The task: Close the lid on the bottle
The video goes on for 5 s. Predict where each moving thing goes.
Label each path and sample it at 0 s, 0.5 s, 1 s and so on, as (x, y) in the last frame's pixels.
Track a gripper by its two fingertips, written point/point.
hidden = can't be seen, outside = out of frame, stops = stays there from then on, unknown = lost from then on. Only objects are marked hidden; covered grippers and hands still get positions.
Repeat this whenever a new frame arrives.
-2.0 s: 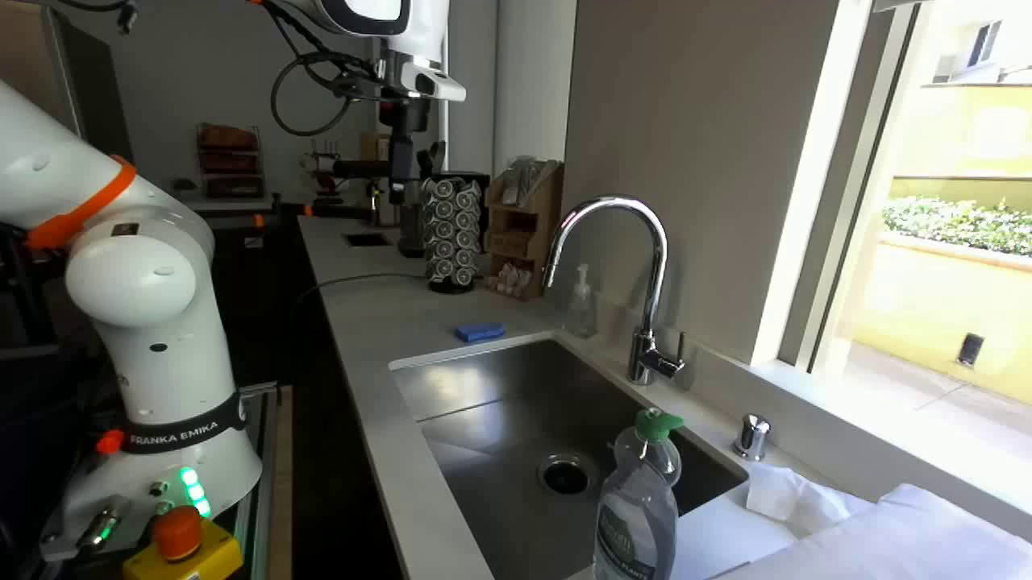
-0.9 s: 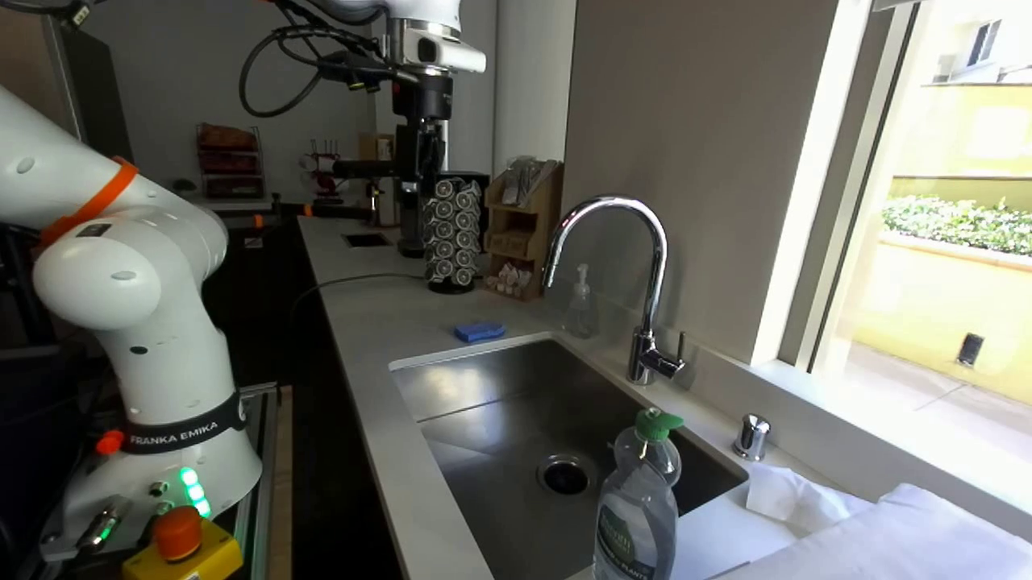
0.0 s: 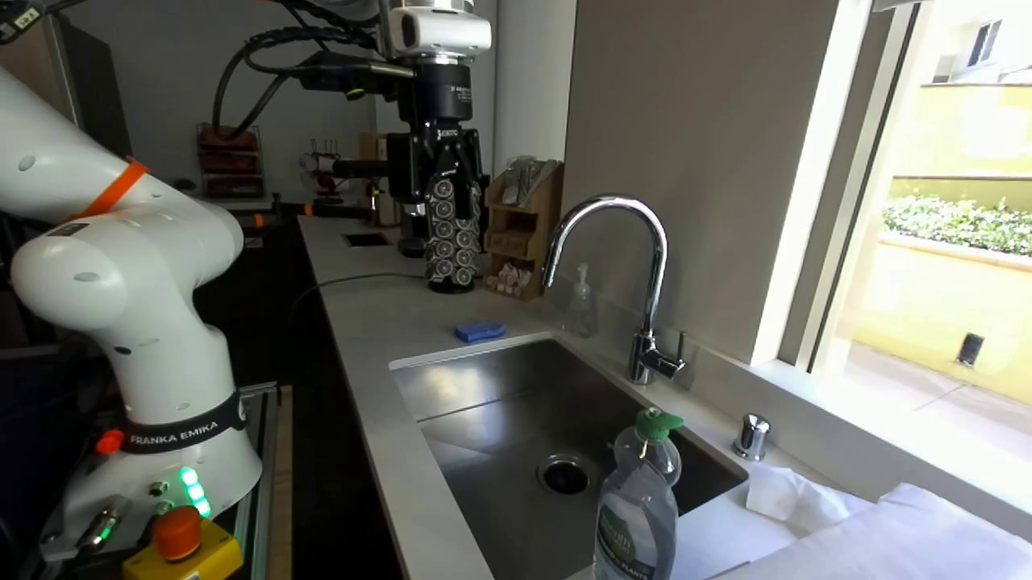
gripper: (426, 239)/(463, 222) (465, 270)/(509, 250) (552, 312)/(591, 282) (602, 338)/(648, 302) (615, 405)/(671, 361) (622, 417)/(678, 372) (620, 434)/(675, 388) (629, 449)/(666, 415) (649, 452)/(653, 447) (665, 462)/(665, 461) (667, 456)/(667, 455)

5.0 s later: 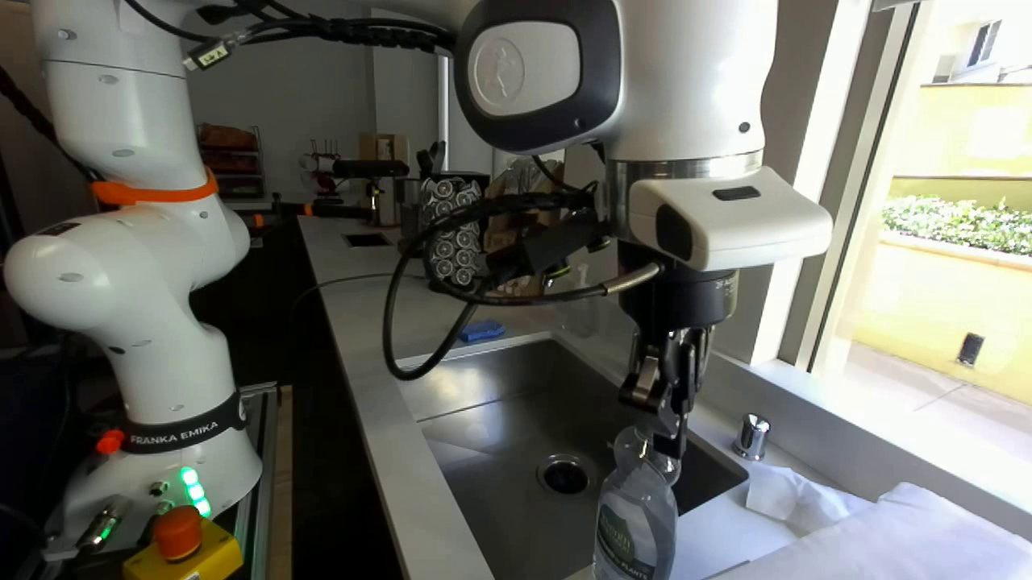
gripper: (667, 456)/(667, 455) (676, 435)/(677, 435) (682, 426)/(682, 426) (682, 420)/(682, 419) (682, 417)/(682, 416) (682, 412)/(682, 411) (680, 406)/(680, 406) (679, 403)/(679, 402) (675, 410)/(683, 376) (672, 403)/(679, 346) (636, 382)/(640, 334)

